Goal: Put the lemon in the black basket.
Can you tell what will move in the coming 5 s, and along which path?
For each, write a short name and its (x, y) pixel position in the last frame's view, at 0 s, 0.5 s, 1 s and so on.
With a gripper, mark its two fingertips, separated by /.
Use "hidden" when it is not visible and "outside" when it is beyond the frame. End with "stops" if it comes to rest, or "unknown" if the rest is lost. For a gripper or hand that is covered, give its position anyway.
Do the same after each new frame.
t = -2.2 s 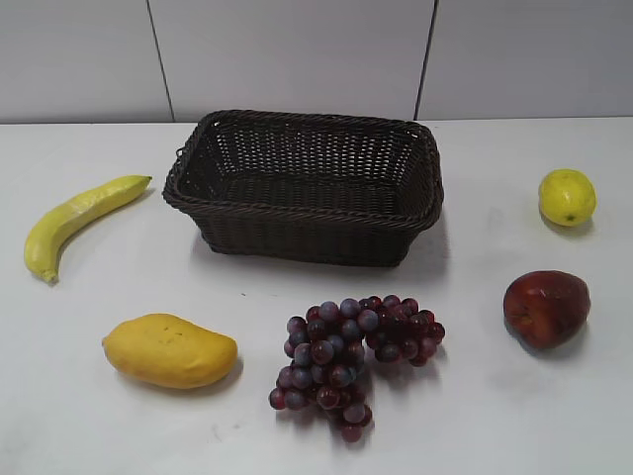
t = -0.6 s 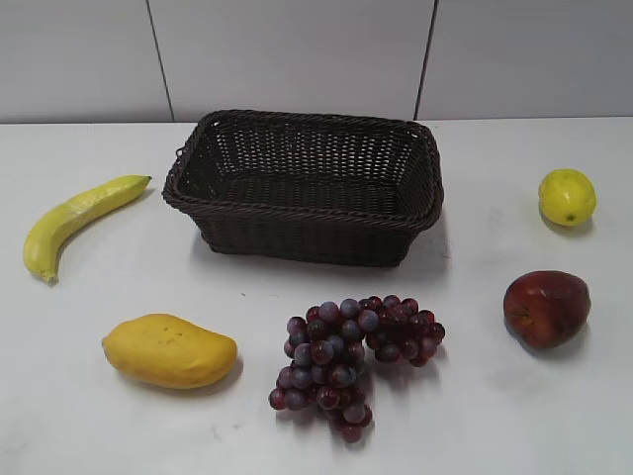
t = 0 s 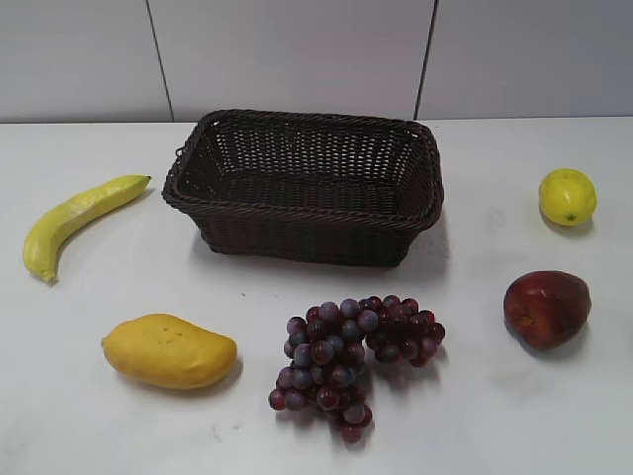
yellow lemon: (567, 197) (567, 197) (567, 197) (567, 197) (567, 197) (568, 198) (569, 199) (587, 169) (588, 109) (485, 78) (360, 86)
robot's right gripper: outside (601, 109)/outside (573, 131)/(631, 133) (560, 159)/(615, 161) (552, 180)/(605, 180) (546, 200)/(596, 200) (548, 201)/(596, 201) (561, 178)/(610, 178) (575, 103)/(630, 102) (445, 87)/(497, 79) (326, 77)/(374, 70)

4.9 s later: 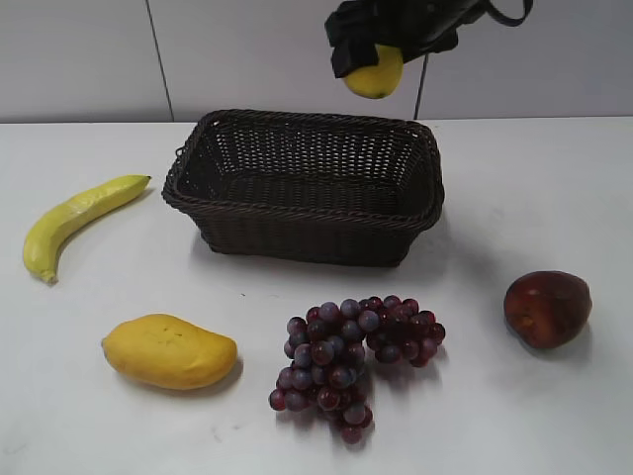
yellow lemon: (373, 68) (322, 142) (322, 176) (314, 180) (308, 179) stops
robot's right gripper: (342, 66)/(392, 60) (296, 146)/(338, 136) (300, 187)/(337, 173) (301, 198)/(344, 181) (321, 127)/(367, 106) (469, 134)/(519, 125) (581, 161)/outside (631, 121)/outside outside outside outside

